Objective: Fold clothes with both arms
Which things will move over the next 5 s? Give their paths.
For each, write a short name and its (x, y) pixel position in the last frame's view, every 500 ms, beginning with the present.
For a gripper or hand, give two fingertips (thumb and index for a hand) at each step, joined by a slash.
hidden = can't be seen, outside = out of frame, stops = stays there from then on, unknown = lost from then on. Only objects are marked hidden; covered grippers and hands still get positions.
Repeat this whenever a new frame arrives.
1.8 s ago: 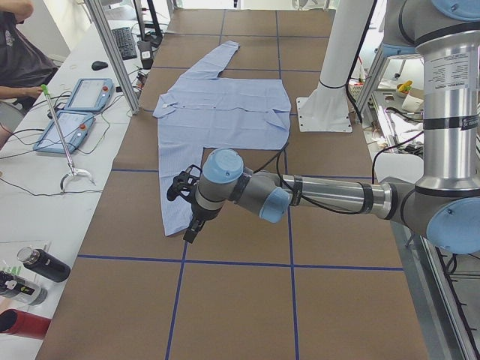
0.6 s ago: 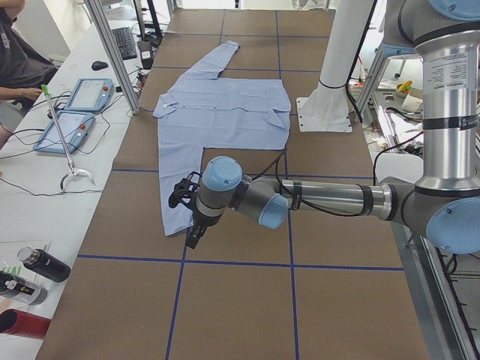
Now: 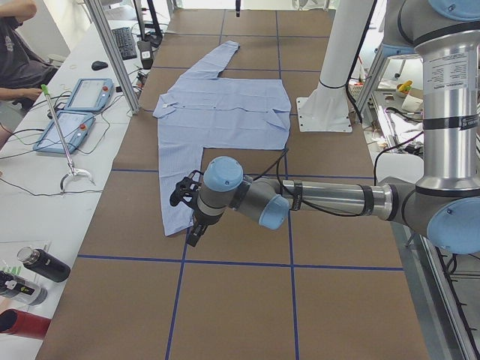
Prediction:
hand on the right: outside outside (71, 65)/(77, 63) (48, 80)/(51, 82) stops
robot's left gripper: (194, 240)/(208, 217) (194, 238)/(208, 215) (190, 233)/(205, 212) (189, 228)/(202, 206) (188, 227)/(202, 204) stops
robot's right gripper: (237, 22)/(239, 16) (231, 39)/(237, 34) (233, 45)/(239, 40) (235, 46)/(240, 43) (237, 44)/(237, 44) (230, 44)/(231, 44) (210, 63)/(210, 63) (198, 78)/(198, 78) (196, 91)/(196, 91) (199, 99)/(199, 99) (197, 102)/(198, 102)

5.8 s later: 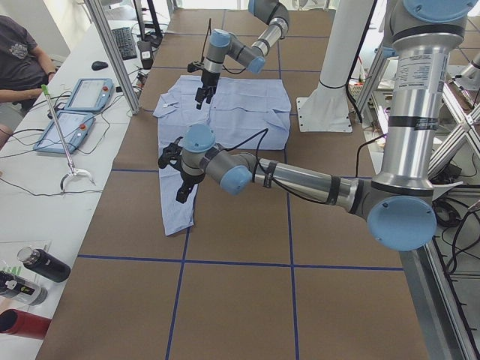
light blue shirt: (212, 128) (212, 128) (212, 128) (212, 128) (213, 127) (214, 126) (216, 122) (219, 118) (222, 114) stops
robot's left gripper: (183, 200)/(195, 180) (179, 214)/(187, 194) (182, 226)/(187, 207) (184, 230)/(188, 215) (184, 230)/(187, 217) (185, 217)/(185, 217) (176, 160)/(176, 160) (195, 113)/(195, 112) (206, 87)/(206, 87) (212, 81)/(212, 81) (217, 80)/(217, 80)
robot's right gripper: (199, 109)/(208, 104) (197, 94)/(206, 89) (198, 77)/(207, 72) (199, 70)/(208, 64) (199, 69)/(208, 63) (199, 69)/(207, 63) (199, 64)/(206, 59) (204, 50)/(210, 44) (207, 41)/(211, 34) stops

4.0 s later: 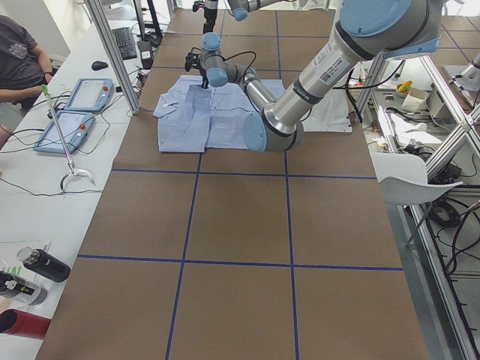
robot's left gripper: (206, 87)/(206, 87) (212, 81)/(212, 81) (217, 80)/(217, 80) (221, 79)/(221, 79) (223, 78)/(223, 78) (225, 79)/(226, 75) (225, 75)/(227, 65) (227, 76)/(230, 64) (223, 77)/(226, 63) stops
robot's right gripper: (207, 41)/(211, 34) (206, 40)/(211, 34) (206, 40)/(211, 34) (206, 40)/(211, 34) (206, 40)/(211, 34) (206, 40)/(211, 34) (207, 40)/(212, 33) (221, 48)/(227, 43) (244, 66)/(254, 63) (262, 75)/(272, 72) (271, 79)/(280, 75)

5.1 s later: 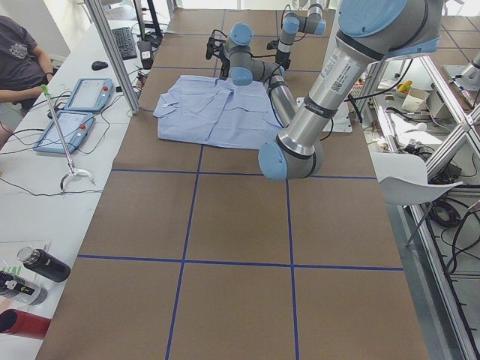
robot's left gripper: (221, 78)/(224, 63) (221, 78)/(224, 64) (221, 78)/(224, 64) (221, 78)/(223, 64) (225, 88)/(227, 73) (245, 113)/(245, 97) (269, 134)/(265, 120) (276, 143)/(271, 130) (277, 149)/(273, 138) (277, 151)/(274, 141) (278, 151)/(275, 143)
robot's right gripper: (272, 79)/(281, 76) (275, 81)/(283, 77) (276, 82)/(284, 78) (277, 82)/(283, 79) (281, 80)/(281, 80) stops

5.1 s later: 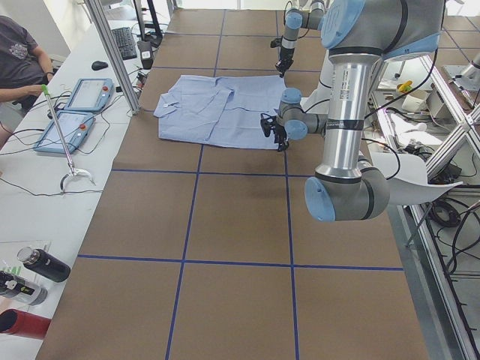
light blue shirt: (223, 111) (223, 111) (223, 111) (223, 111) (223, 111) (223, 110) (223, 107) (221, 107) (216, 108) (209, 110) (207, 110)
robot's left gripper: (279, 151)/(276, 143) (281, 149)/(279, 143) (281, 146)/(281, 146) (282, 149)/(280, 143) (282, 150)/(280, 144) (281, 146)/(281, 146) (287, 130)/(287, 130) (284, 114)/(284, 114) (264, 108)/(264, 108) (243, 108)/(243, 108) (215, 112)/(215, 111)
robot's right gripper: (282, 77)/(282, 77) (281, 77)/(282, 77) (281, 76)/(281, 76) (281, 76)/(281, 76) (281, 76)/(281, 76) (281, 75)/(281, 75) (280, 71)/(281, 71) (271, 62)/(272, 62) (256, 54)/(256, 54) (240, 47)/(241, 47) (223, 49)/(224, 49)

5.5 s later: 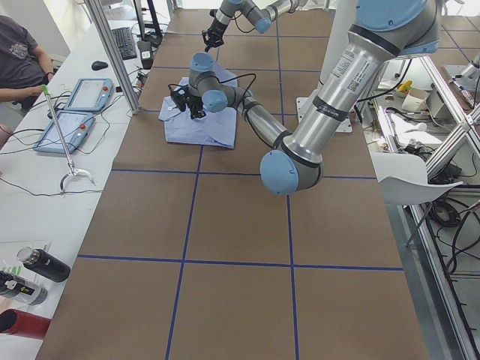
robot's left gripper: (192, 118)/(192, 118) (178, 125)/(178, 125) (168, 128)/(168, 128) (163, 129)/(163, 129) (162, 133)/(162, 132) (163, 135)/(160, 130) (161, 139)/(160, 131) (163, 137)/(161, 128) stops
robot's right gripper: (205, 52)/(205, 53) (197, 62)/(197, 62) (190, 69)/(190, 69) (187, 67)/(188, 67) (188, 69)/(188, 69) (182, 69)/(192, 71) (183, 65)/(198, 67) (201, 62)/(215, 64) (220, 68)/(233, 68) (223, 75)/(234, 75) (224, 77)/(233, 77)

